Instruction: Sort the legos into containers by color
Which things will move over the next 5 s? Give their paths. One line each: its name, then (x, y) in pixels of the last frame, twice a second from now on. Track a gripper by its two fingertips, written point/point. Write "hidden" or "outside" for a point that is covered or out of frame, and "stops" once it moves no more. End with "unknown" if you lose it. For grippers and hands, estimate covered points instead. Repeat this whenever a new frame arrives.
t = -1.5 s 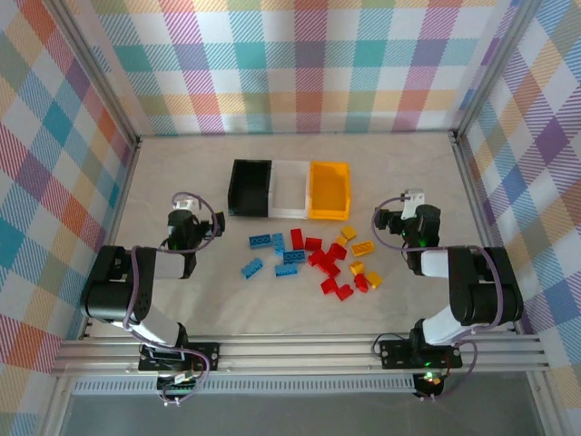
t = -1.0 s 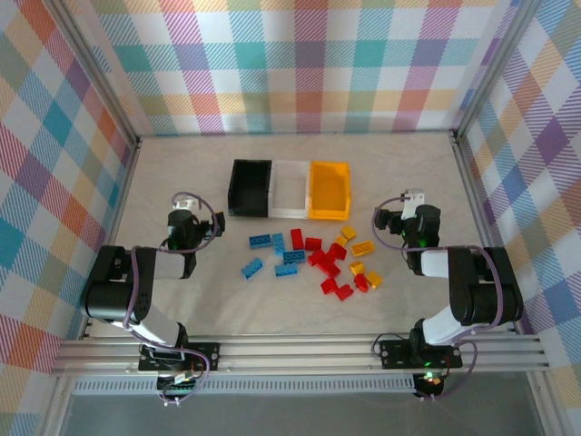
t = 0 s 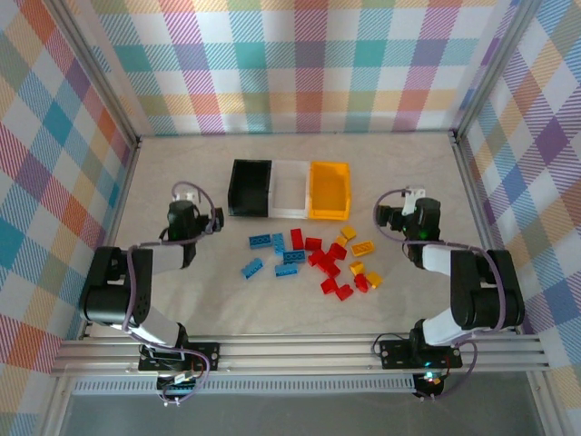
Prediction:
robot's left gripper: (184, 213)/(214, 210) (174, 197)/(205, 186) (179, 212)/(209, 198) (198, 228)/(228, 216) (219, 249)/(248, 239) (224, 263)/(253, 252) stops
robot's right gripper: (383, 206)/(412, 206) (398, 195)/(428, 204) (399, 187)/(429, 197) (375, 211)/(403, 221) (339, 244)/(371, 248) (341, 260)/(372, 265) (350, 251)/(379, 255) (349, 240)/(378, 243) (354, 246)/(381, 248) (351, 246)/(377, 249) (352, 248)/(376, 251)

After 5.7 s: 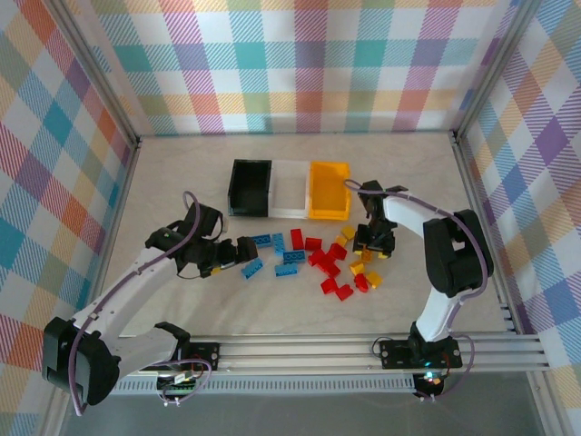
long yellow lego brick: (366, 253) (368, 253) (368, 253) (370, 248) (370, 226) (352, 181) (333, 181) (329, 193) stops
robot's left gripper: (224, 267)/(253, 256) (224, 267)/(253, 256) (224, 269)/(253, 257) (225, 269)/(254, 257) (226, 266)/(255, 254) (225, 260)/(254, 249) (222, 260)/(251, 248) (222, 262)/(252, 250) (229, 258)/(257, 247) (232, 258)/(260, 248) (229, 264)/(257, 253)
robot's right gripper: (361, 253)/(378, 256) (362, 250)/(374, 252) (362, 250)/(374, 252) (364, 249)/(374, 251) (364, 223)/(375, 225) (346, 177)/(357, 180) (328, 179)/(337, 181) (318, 180)/(335, 184) (350, 216)/(373, 221) (349, 262)/(371, 265) (349, 264)/(366, 264)

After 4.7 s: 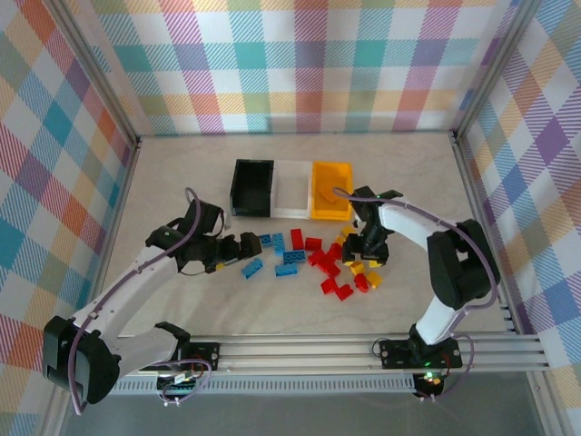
robot's left gripper: (230, 262)/(258, 251) (229, 265)/(257, 254) (228, 267)/(257, 256) (228, 271)/(256, 260) (228, 271)/(256, 260) (221, 275)/(250, 264) (221, 272)/(249, 265) (226, 270)/(253, 267) (234, 269)/(256, 268) (243, 269)/(264, 269) (242, 267)/(264, 268)
robot's right gripper: (349, 264)/(369, 266) (348, 263)/(364, 263) (346, 267)/(363, 267) (350, 268)/(363, 267) (345, 228)/(357, 228) (321, 188)/(333, 187) (321, 186)/(340, 186) (325, 182)/(346, 183) (341, 220)/(363, 222) (343, 225)/(365, 227) (341, 225)/(363, 228)

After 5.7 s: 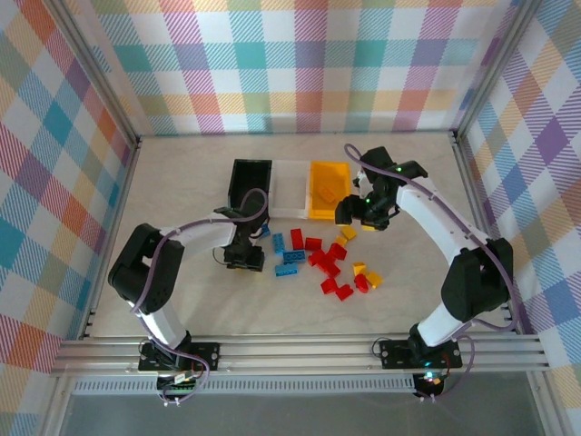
blue lego brick: hidden hidden (255, 257) (255, 257) (252, 260) (249, 228) (248, 186) hidden hidden hidden hidden
robot's left gripper: (242, 268)/(256, 270) (242, 265)/(272, 270) (246, 243)/(275, 250) (242, 249)/(270, 254) (243, 255)/(263, 258) (244, 221)/(265, 223) (241, 185)/(260, 184) (239, 188)/(264, 186) (238, 223)/(266, 224) (248, 228)/(274, 232) (252, 227)/(274, 232)
robot's right gripper: (340, 224)/(362, 228) (338, 223)/(359, 227) (338, 226)/(359, 230) (336, 225)/(357, 230) (335, 226)/(356, 231) (337, 232)/(358, 237) (338, 229)/(359, 234) (337, 230)/(358, 234) (338, 241)/(358, 247) (341, 241)/(362, 245) (339, 237)/(360, 242)

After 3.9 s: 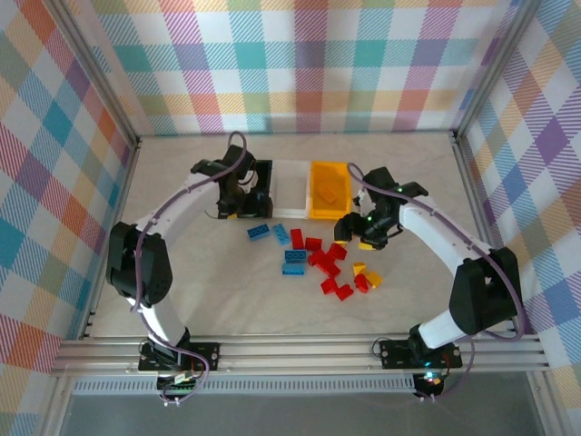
blue lego brick: (259, 233) (258, 233) (257, 233) (257, 233) hidden hidden (242, 193) (245, 191) (249, 189) stops
robot's left gripper: (237, 216)/(265, 216) (247, 228)/(274, 232) (251, 227)/(275, 232) (248, 232)/(266, 237) (248, 232)/(259, 235) (242, 246)/(250, 248) (248, 201)/(257, 202) (246, 196)/(261, 198) (238, 204)/(261, 205) (256, 235)/(280, 235) (264, 239)/(283, 238)

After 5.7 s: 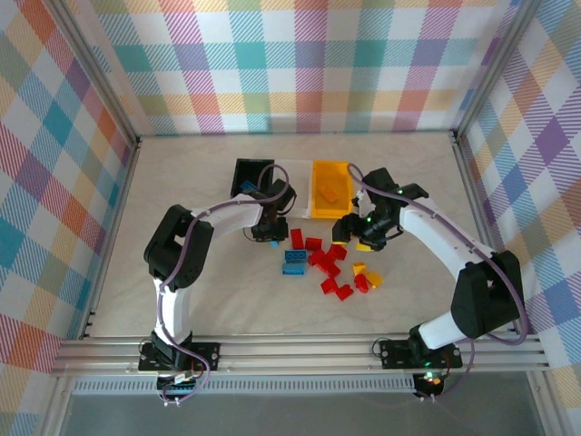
blue lego brick: (273, 235) (266, 218) (259, 200) (255, 192) hidden (258, 188) (258, 188) (258, 188) hidden hidden hidden
blue lego brick: (293, 269) (293, 269) (293, 269) (293, 269) (293, 269) (293, 269) (293, 269) (294, 269) (283, 252) (264, 223) (253, 205)
robot's left gripper: (271, 239)/(277, 238) (260, 230)/(266, 230) (253, 187)/(259, 186) (252, 190)/(262, 189) (245, 194)/(261, 192) (258, 249)/(291, 250) (271, 267)/(304, 271) (281, 269)/(308, 274) (287, 265)/(307, 270) (277, 252)/(298, 255) (247, 187)/(266, 185)
robot's right gripper: (335, 242)/(356, 247) (336, 244)/(356, 250) (333, 245)/(354, 250) (334, 247)/(354, 252) (334, 246)/(354, 251) (334, 248)/(356, 254) (336, 250)/(358, 258) (337, 249)/(359, 256) (336, 251)/(358, 258) (336, 250)/(358, 258) (329, 253)/(351, 259)

